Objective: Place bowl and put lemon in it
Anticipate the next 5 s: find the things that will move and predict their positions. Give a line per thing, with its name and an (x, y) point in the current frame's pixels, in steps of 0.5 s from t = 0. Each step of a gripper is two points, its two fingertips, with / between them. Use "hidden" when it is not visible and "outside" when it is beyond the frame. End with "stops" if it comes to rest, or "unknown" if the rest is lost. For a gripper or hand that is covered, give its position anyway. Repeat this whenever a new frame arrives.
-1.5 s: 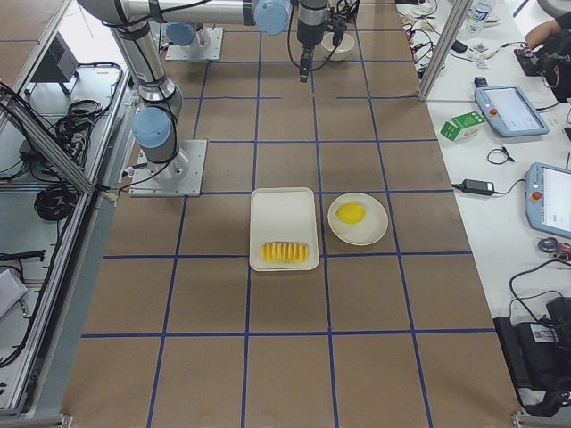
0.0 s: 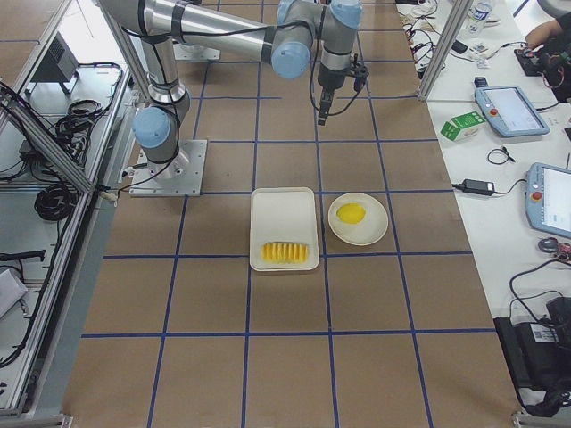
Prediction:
cream bowl: hidden hidden (337, 46) (336, 46) (335, 47) (334, 49) (324, 72) (317, 87) hidden hidden (318, 87)
yellow lemon: (351, 213) (351, 213) (351, 213) (351, 213) (351, 213) (351, 213) (345, 195) (341, 175) (336, 145) (331, 113) (327, 87)
right gripper: (321, 126)/(321, 116) (339, 170)/(338, 158) (352, 204)/(351, 191) (354, 217)/(353, 204) (355, 223)/(354, 209) (354, 224)/(353, 210) (350, 204)/(350, 192) (347, 182)/(346, 171) (342, 152)/(341, 142) (336, 120)/(335, 110) (330, 93)/(330, 84)
left gripper: (334, 46)/(334, 39) (334, 46)/(334, 39) (334, 45)/(334, 39) (334, 43)/(334, 39) (333, 44)/(333, 41) (331, 46)/(331, 43) (321, 69)/(321, 65) (315, 84)/(315, 80) (315, 78)/(315, 73) (315, 66)/(315, 60) (315, 58)/(315, 51)

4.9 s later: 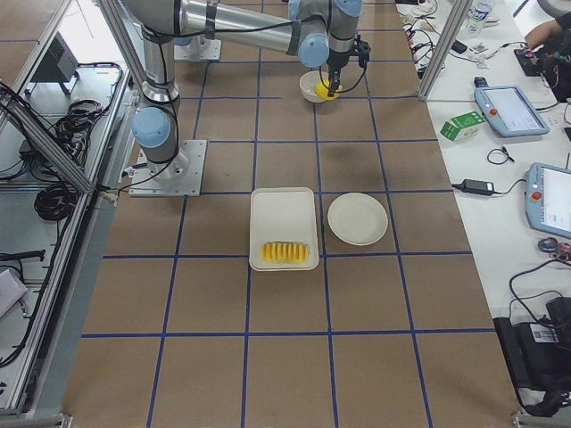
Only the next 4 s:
yellow lemon: (327, 90) (325, 79) (322, 74) (320, 81) (319, 84) stops
right gripper: (331, 96)/(331, 86) (327, 85)/(327, 76) (323, 79)/(323, 71) (321, 85)/(321, 77) (321, 89)/(321, 80) (323, 91)/(323, 82) (325, 93)/(325, 83) (313, 87)/(313, 77) (302, 81)/(302, 72)

